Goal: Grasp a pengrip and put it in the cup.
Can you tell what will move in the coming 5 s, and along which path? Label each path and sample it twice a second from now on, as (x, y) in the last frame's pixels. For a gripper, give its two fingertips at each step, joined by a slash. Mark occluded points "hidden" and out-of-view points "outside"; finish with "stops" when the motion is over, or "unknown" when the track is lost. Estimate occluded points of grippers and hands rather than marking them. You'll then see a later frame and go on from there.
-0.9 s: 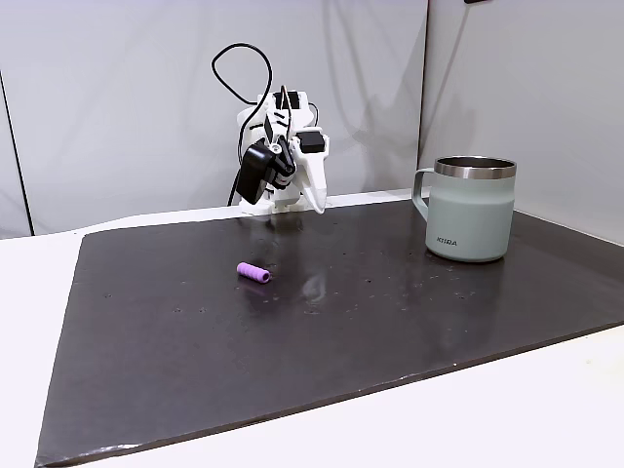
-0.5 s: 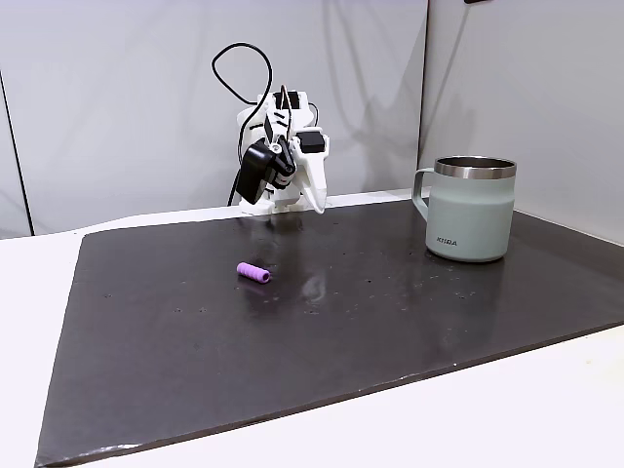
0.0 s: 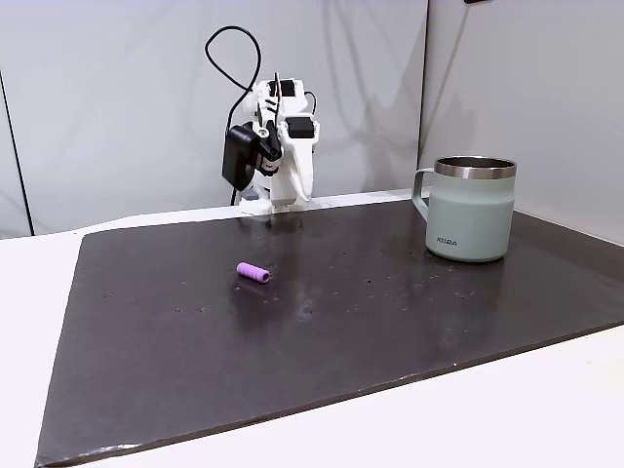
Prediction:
purple pen grip: (253, 273) (253, 273) (253, 273) (253, 273) (253, 273) (253, 273) (255, 264) (288, 224) (388, 160) (457, 128) hidden
white robot gripper: (308, 200)/(305, 199) (318, 196)/(314, 196) (276, 226)/(277, 224) (246, 246)/(255, 247) (243, 271)/(254, 265) (248, 277)/(259, 271) (251, 268)/(260, 262) (287, 226)/(289, 221) (390, 159)/(385, 157) (460, 127)/(452, 127) (487, 111)/(467, 123)

